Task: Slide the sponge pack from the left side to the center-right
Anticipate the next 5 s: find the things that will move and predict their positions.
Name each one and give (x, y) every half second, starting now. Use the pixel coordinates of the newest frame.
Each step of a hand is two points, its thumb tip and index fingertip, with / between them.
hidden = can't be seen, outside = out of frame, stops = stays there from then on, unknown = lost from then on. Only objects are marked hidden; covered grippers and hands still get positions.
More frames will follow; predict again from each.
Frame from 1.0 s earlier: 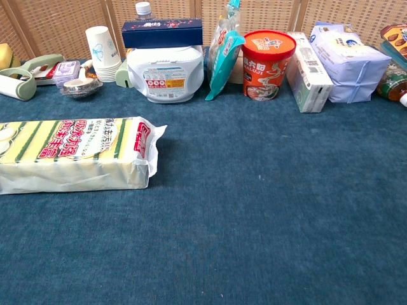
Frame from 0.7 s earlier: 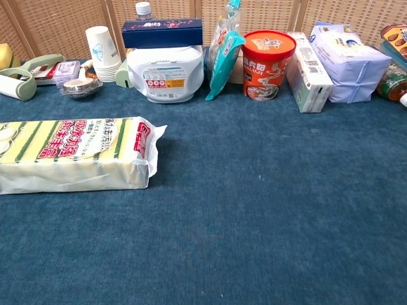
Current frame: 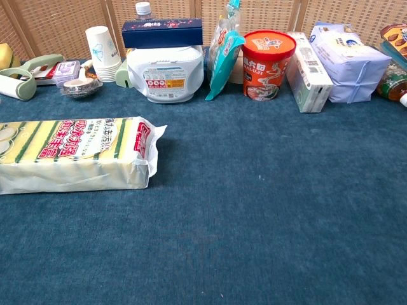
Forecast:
yellow sponge pack: (64, 156) (64, 156) (72, 144) (146, 117) (238, 132) (287, 140) (304, 136) (313, 114) (312, 96) (315, 96) (319, 97)
left robot hand: outside (5, 182)/(49, 117) (23, 169)/(51, 114) (72, 149)/(108, 77) (152, 159)/(189, 90) (204, 166)/(233, 102) (225, 158)/(248, 96) (239, 126)/(261, 68) (241, 110)/(261, 53) (258, 120)/(275, 61) (264, 124)/(280, 62)
right robot hand: outside outside outside outside outside outside (406, 145)/(382, 60) (406, 143)/(388, 53) (406, 143)/(395, 52) (400, 142)/(374, 30) (406, 108)/(380, 44)

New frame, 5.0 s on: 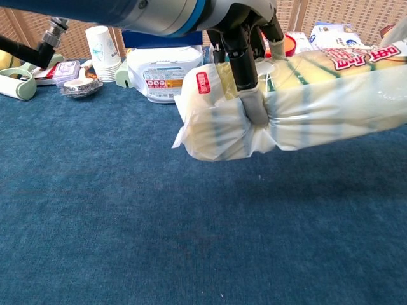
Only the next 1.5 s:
yellow sponge pack: (319, 97) (319, 89) (338, 95) (350, 90)
left robot hand: (264, 124)/(280, 62) (261, 90)/(294, 6) (138, 40)/(162, 0) outside
right robot hand: (406, 105)/(380, 46) (406, 96)/(387, 41) outside outside

